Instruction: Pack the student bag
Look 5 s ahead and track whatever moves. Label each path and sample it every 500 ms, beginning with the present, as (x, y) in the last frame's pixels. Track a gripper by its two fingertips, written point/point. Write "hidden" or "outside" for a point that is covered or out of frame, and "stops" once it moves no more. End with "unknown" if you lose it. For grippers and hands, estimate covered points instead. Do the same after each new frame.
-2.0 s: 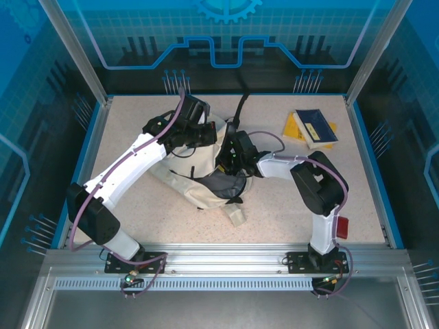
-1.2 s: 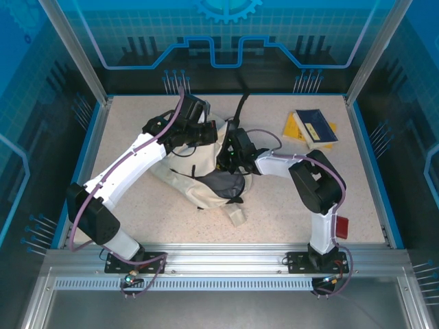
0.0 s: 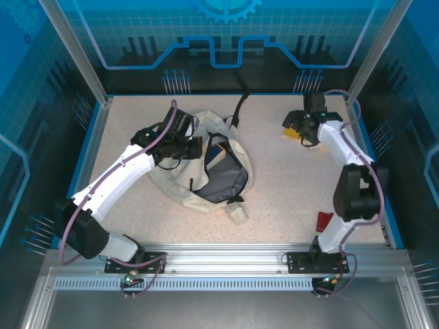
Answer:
navy book with yellow label: (316, 128) (316, 128) (312, 134) (306, 145) (299, 155) (293, 158) (287, 163) (280, 173) (272, 185) (269, 187) (268, 186)
robot's left gripper: (199, 150)/(199, 150) (188, 148)/(212, 148) (195, 147)/(218, 144) (202, 149)/(224, 145) (206, 150)/(227, 146) (207, 152)/(228, 147) (208, 152)/(229, 148) (234, 159)/(251, 158) (265, 176)/(268, 176) (259, 183)/(260, 183) (259, 183)/(259, 184)
robot's right gripper: (289, 125)/(308, 135) (296, 124)/(316, 133) (290, 136)/(310, 143) (275, 158)/(295, 166) (299, 146)/(315, 152) (295, 149)/(307, 154) (296, 154)/(302, 156) (283, 177)/(292, 179) (285, 178)/(295, 184) (282, 182)/(291, 187) (277, 180)/(284, 184)

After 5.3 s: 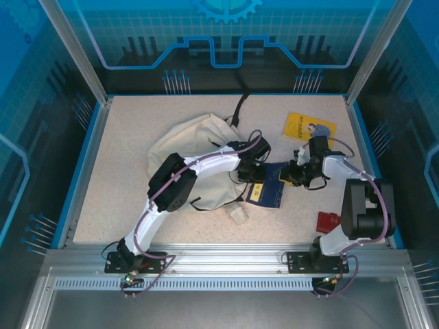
navy book with yellow label: (267, 185) (271, 161) (252, 140) (245, 132) (242, 130) (241, 130) (230, 114) (225, 110) (225, 113) (256, 123) (282, 130)
robot's left gripper: (257, 183)/(259, 183) (237, 152)/(257, 149) (231, 148)/(247, 139) (231, 145)/(242, 133) (233, 141)/(238, 133) (232, 134)/(233, 133) (223, 120)/(224, 119) (220, 118)/(220, 116) (219, 120)/(220, 117) (210, 143)/(220, 130) (216, 173)/(234, 170)
robot's right gripper: (280, 179)/(282, 180) (285, 158)/(285, 158) (269, 136)/(269, 137) (261, 127)/(261, 127) (259, 126)/(259, 126) (258, 125)/(260, 132) (241, 134)/(247, 149) (231, 122)/(233, 137) (228, 123)/(228, 127) (253, 134)/(254, 136) (287, 138)/(288, 139)

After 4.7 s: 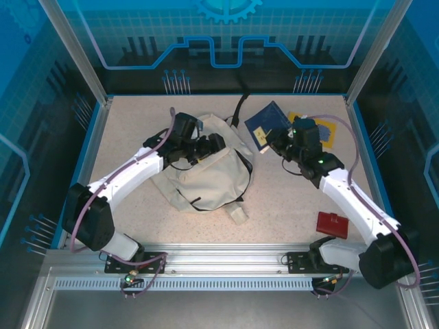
navy book with yellow label: (269, 127) (291, 132) (290, 136) (289, 137) (277, 150) (249, 163) (224, 162) hidden hidden hidden hidden
robot's left gripper: (207, 155)/(223, 147) (222, 186)/(238, 184) (226, 189)/(237, 188) (230, 184)/(231, 184) (213, 151)/(214, 150) (211, 140)/(211, 140) (210, 139)/(210, 139) (209, 138)/(210, 138) (208, 139)/(209, 139) (211, 148)/(212, 148) (200, 155)/(222, 151)
robot's right gripper: (269, 135)/(270, 137) (289, 141)/(291, 142) (289, 145)/(290, 146) (288, 145)/(290, 147) (284, 156)/(286, 157) (255, 174)/(256, 175) (232, 164)/(233, 164) (208, 157)/(210, 158) (206, 157)/(214, 166) (245, 140)/(259, 152) (287, 120)/(302, 131)

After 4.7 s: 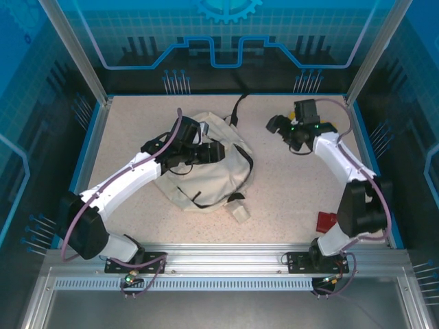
yellow illustrated book: (309, 130) (303, 140) (297, 149) (291, 158) (288, 182) (288, 182) (288, 182) (277, 184) (274, 185) (273, 185) (267, 174)
robot's left gripper: (206, 156)/(222, 153) (197, 154)/(219, 150) (194, 153)/(216, 148) (195, 155)/(217, 149) (197, 156)/(219, 150) (224, 165)/(245, 163) (254, 175)/(268, 176) (255, 181)/(264, 182) (255, 184)/(261, 185) stops
robot's right gripper: (270, 128)/(286, 140) (286, 120)/(301, 130) (281, 123)/(295, 132) (273, 162)/(289, 170) (280, 180)/(298, 189) (295, 174)/(311, 183) (294, 181)/(306, 187) (284, 183)/(295, 187) (281, 183)/(293, 187) (284, 178)/(291, 181) (288, 179)/(288, 179)

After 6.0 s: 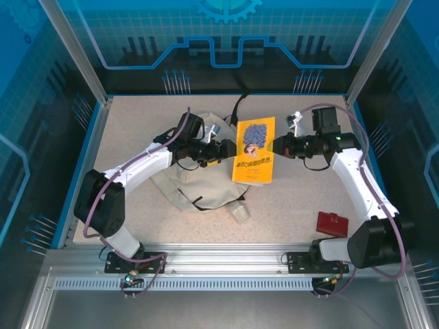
yellow illustrated book: (254, 151) (239, 149) (237, 148) (224, 138) (211, 123) (211, 114) (218, 118) (226, 125) (267, 131) (289, 138) (291, 141)
robot's left gripper: (221, 161)/(237, 155) (227, 159)/(237, 149) (228, 150)/(231, 147) (215, 139)/(217, 137) (205, 123)/(206, 121) (206, 117)/(206, 114) (206, 117)/(206, 115) (205, 130)/(207, 115) (202, 152)/(216, 139) (218, 182)/(236, 177) (225, 185)/(240, 184)
robot's right gripper: (270, 148)/(270, 148) (254, 146)/(254, 146) (254, 145)/(254, 145) (255, 143)/(267, 151) (241, 136)/(249, 149) (226, 129)/(228, 146) (226, 125)/(225, 135) (230, 132)/(230, 135) (275, 138)/(277, 141) (296, 146)/(298, 148) (295, 147)/(297, 149)

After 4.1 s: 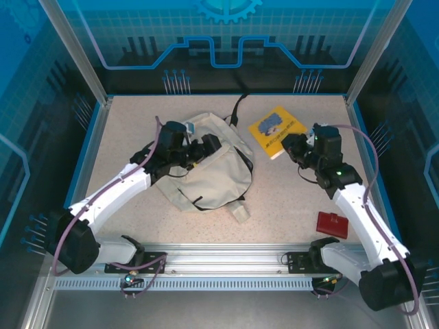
yellow illustrated book: (277, 132) (292, 139) (290, 141) (290, 141) (286, 145) (271, 156) (251, 161) (239, 163) (231, 166) (228, 164) (210, 156)
robot's left gripper: (203, 157)/(220, 145) (220, 185)/(238, 180) (225, 185)/(240, 184) (229, 184)/(233, 184) (226, 171)/(227, 171) (211, 143)/(212, 143) (212, 140)/(213, 140) (212, 140)/(213, 140) (213, 140)/(213, 140) stops
robot's right gripper: (283, 140)/(284, 142) (296, 146)/(298, 149) (295, 148)/(297, 150) (295, 149)/(296, 151) (295, 150)/(297, 152) (284, 162)/(286, 164) (262, 168)/(263, 169) (246, 158)/(247, 160) (241, 169)/(242, 171) (239, 168)/(240, 170) (220, 161)/(221, 163)

